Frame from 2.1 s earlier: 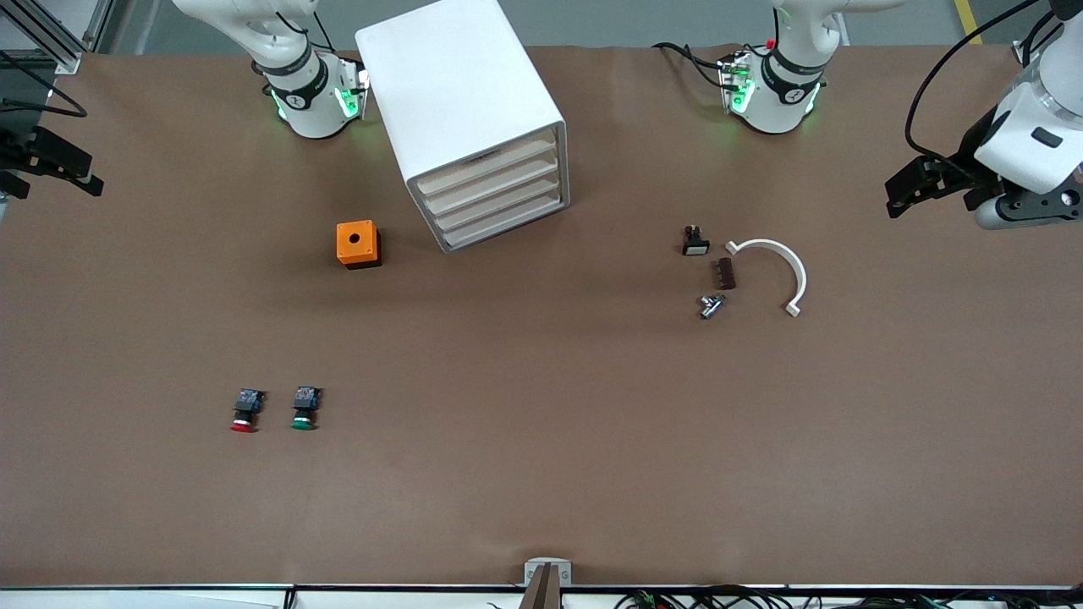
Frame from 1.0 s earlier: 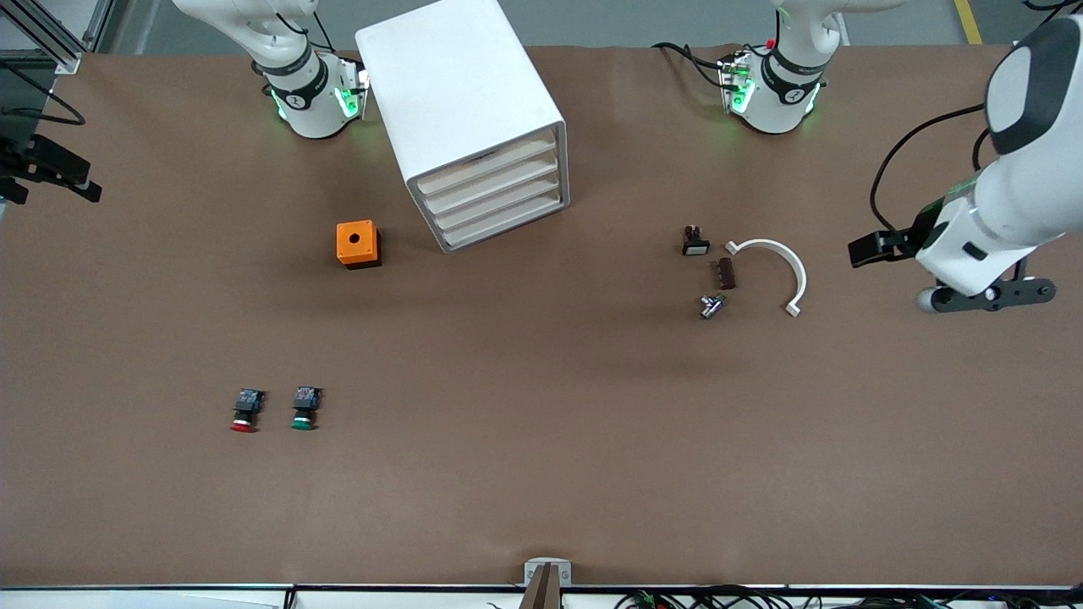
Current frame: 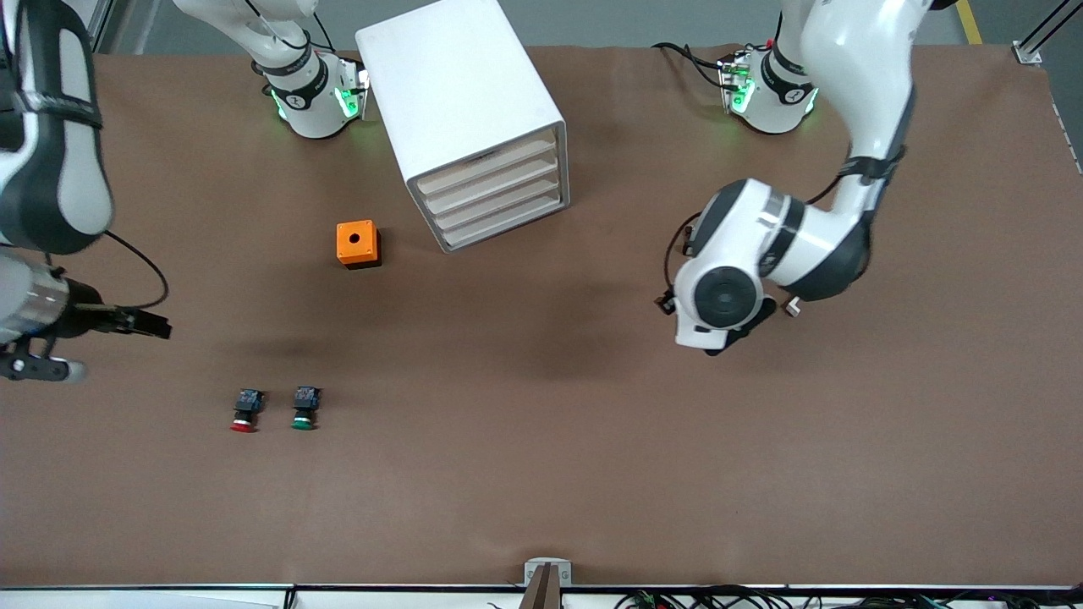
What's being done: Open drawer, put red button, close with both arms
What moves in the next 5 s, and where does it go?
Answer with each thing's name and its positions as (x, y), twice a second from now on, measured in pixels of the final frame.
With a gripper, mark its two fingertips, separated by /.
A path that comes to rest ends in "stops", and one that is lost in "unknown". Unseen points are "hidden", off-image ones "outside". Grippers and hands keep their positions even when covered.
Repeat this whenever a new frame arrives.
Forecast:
red push button: (247, 409) (247, 409) (247, 409) (247, 409) (243, 407) (232, 400) (279, 365) (372, 306) (452, 258) (482, 248) (509, 238)
white cabinet drawer: (464, 115) (464, 115) (464, 115) (464, 115) (464, 115) (464, 115) (474, 138) (492, 179) (506, 211) stops
robot's left gripper: (671, 288)/(710, 256) (607, 258)/(633, 220) (563, 231)/(573, 194) (540, 218)/(537, 188) (517, 198)/(511, 177) (504, 182)/(502, 176) (524, 226)/(522, 220) (541, 264)/(540, 251) (577, 317)/(577, 275) (627, 344)/(637, 295) (670, 372)/(687, 321)
robot's right gripper: (114, 328)/(168, 335) (182, 384)/(228, 392) (214, 403)/(257, 411) (225, 401)/(265, 408) (241, 404)/(259, 407) (232, 398)/(250, 402) (232, 355)/(250, 364) (364, 285)/(380, 301) (464, 241)/(476, 259) (500, 226)/(509, 243) (515, 224)/(523, 242)

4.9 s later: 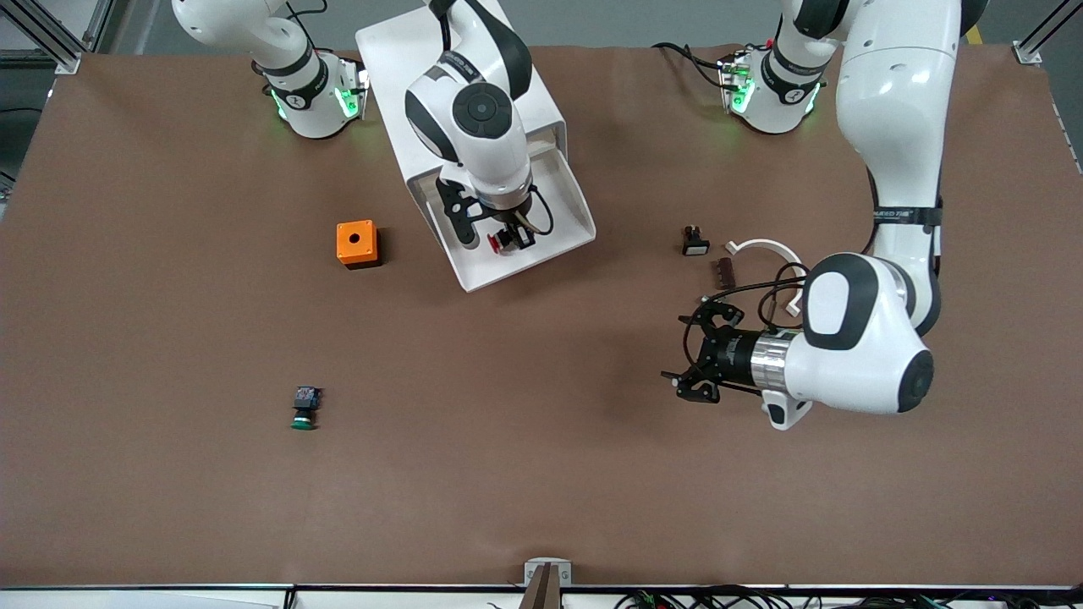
red push button: (508, 239) (514, 237) (516, 234) (511, 224) (504, 213) (492, 189) hidden hidden hidden hidden hidden
white cabinet drawer: (506, 211) (506, 211) (506, 211) (500, 200) (494, 187) (481, 158) (469, 129) (464, 115) stops
robot's left gripper: (664, 370)/(679, 319) (698, 368)/(724, 323) (651, 347)/(692, 317) (559, 315)/(605, 299) (513, 271)/(557, 257) (482, 225)/(523, 209) (472, 210)/(512, 191) (578, 314)/(618, 283) (734, 339)/(781, 306) (892, 302)/(954, 281) (939, 228)/(1010, 216)
robot's right gripper: (513, 224)/(521, 242) (518, 219)/(528, 241) (471, 224)/(498, 264) (323, 255)/(374, 280) (178, 270)/(237, 279) (77, 274)/(138, 275) (35, 267)/(101, 269) (24, 240)/(91, 243) (13, 194)/(81, 197) stops

